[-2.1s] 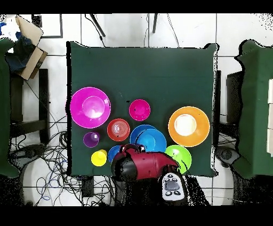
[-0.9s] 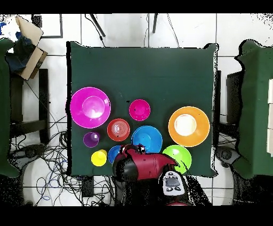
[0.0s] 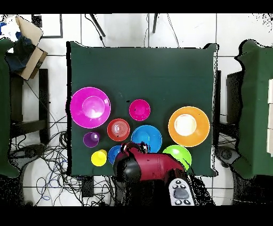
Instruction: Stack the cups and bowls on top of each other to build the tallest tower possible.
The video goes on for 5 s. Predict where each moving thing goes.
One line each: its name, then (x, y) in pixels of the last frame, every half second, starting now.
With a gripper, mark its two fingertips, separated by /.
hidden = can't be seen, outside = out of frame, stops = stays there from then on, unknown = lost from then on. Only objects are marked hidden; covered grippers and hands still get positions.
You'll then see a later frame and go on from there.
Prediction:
gripper: (133, 142)/(142, 142) (138, 142)/(147, 143) (137, 140)/(146, 141) (141, 140)/(141, 140) (140, 141)/(140, 141) (133, 142)/(133, 142) (129, 144)/(129, 144) (129, 146)/(129, 146) (130, 147)/(130, 147) stops

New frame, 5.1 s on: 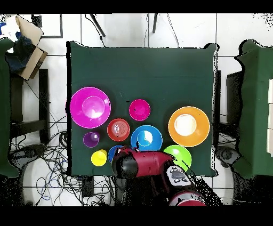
gripper: (129, 148)/(129, 148) (136, 145)/(136, 145) (138, 143)/(138, 143) (137, 144)/(137, 144) (135, 147)/(135, 147) (134, 149)/(134, 149) (133, 151)/(133, 151) (132, 151)/(132, 151) (133, 150)/(133, 150) (134, 149)/(134, 149) (134, 147)/(134, 147)

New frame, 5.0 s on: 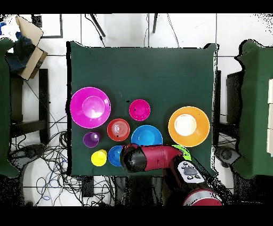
gripper: (134, 147)/(134, 147) (135, 146)/(135, 146) (145, 137)/(145, 137) (159, 129)/(159, 129) (164, 128)/(164, 128) (166, 130)/(166, 130) (168, 132)/(169, 132) (167, 132)/(176, 133) (167, 133)/(176, 134) (164, 137)/(173, 137) (160, 142)/(169, 142)

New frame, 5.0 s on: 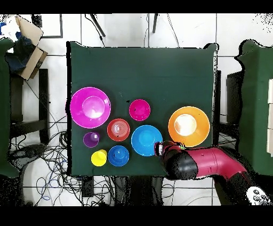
lime green bowl: (176, 160) (176, 160) (176, 160) (176, 160) (176, 160) (176, 160) (176, 160) (176, 160) (172, 163) (169, 164) (170, 162)
gripper: (160, 142)/(169, 142) (158, 146)/(166, 145) (157, 151)/(165, 150) (158, 155)/(166, 154) (162, 156)/(170, 155) (163, 160)/(171, 159) (159, 164)/(167, 162) (155, 168)/(163, 166) (151, 174)/(159, 172) (151, 175)/(158, 173) (153, 174)/(161, 172)

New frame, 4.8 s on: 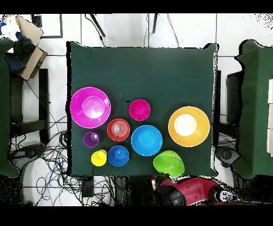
lime green bowl: (168, 164) (171, 160) (172, 157) (172, 157) (172, 157) (172, 157) (171, 159) (169, 165) (171, 168) (174, 167) (179, 163)
gripper: (152, 175)/(160, 173) (156, 172)/(164, 170) (159, 168)/(167, 166) (158, 166)/(165, 164) (157, 166)/(164, 164) (157, 166)/(164, 164) (154, 168)/(162, 165) (154, 169)/(158, 168) (155, 169)/(158, 168) (157, 169)/(159, 169) (164, 166)/(165, 166)

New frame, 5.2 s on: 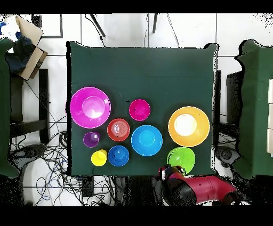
light blue bowl: (147, 141) (147, 141) (147, 141) (147, 141) (147, 141) (147, 141) (147, 141) (147, 141) (147, 141) (148, 142) (150, 145)
lime green bowl: (181, 161) (180, 161) (181, 160) (182, 158) (181, 156) (178, 153) (174, 149) (167, 147) (158, 150) (154, 153) (154, 154)
gripper: (167, 164)/(167, 164) (167, 162)/(167, 162) (167, 160)/(167, 160) (168, 158)/(168, 158) (168, 156)/(168, 156) (164, 155)/(164, 155) (159, 152)/(159, 152) (152, 151)/(152, 151) (144, 154)/(144, 154) (138, 161)/(138, 161) (140, 162)/(140, 162)

